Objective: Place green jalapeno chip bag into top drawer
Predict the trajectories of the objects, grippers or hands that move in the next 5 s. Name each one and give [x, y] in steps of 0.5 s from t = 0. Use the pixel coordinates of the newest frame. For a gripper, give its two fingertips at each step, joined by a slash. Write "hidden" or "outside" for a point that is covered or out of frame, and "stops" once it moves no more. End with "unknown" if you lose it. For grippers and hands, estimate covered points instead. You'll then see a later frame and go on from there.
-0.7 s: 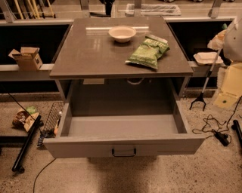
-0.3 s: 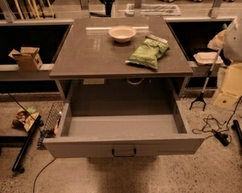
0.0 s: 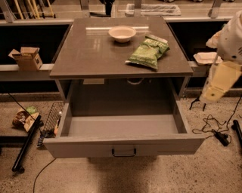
robot gripper: [204, 101]/[201, 96] [181, 86]/[180, 81] [167, 78]/[167, 74] [157, 74]/[157, 70] [145, 69]/[146, 64] [143, 67]/[145, 59] [141, 65]/[144, 55] [139, 66]/[140, 51] [137, 67]/[138, 51] [141, 64]/[140, 55] [146, 59]/[146, 54]

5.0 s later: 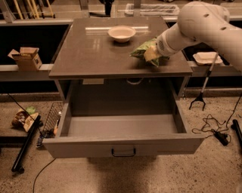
green jalapeno chip bag: [152, 51] [155, 52] [159, 53] [161, 57] [158, 72] [156, 89] [146, 99] [135, 104] [129, 104] [130, 106] [130, 113]
robot gripper: [146, 59]/[146, 54] [151, 61]/[150, 56] [157, 64]/[155, 58] [160, 69]/[158, 64] [158, 85]/[156, 79] [155, 103]/[153, 96] [145, 112]/[143, 105] [133, 114]/[132, 108] [127, 112]/[126, 106] [127, 112]/[126, 105] [126, 113]/[126, 101]

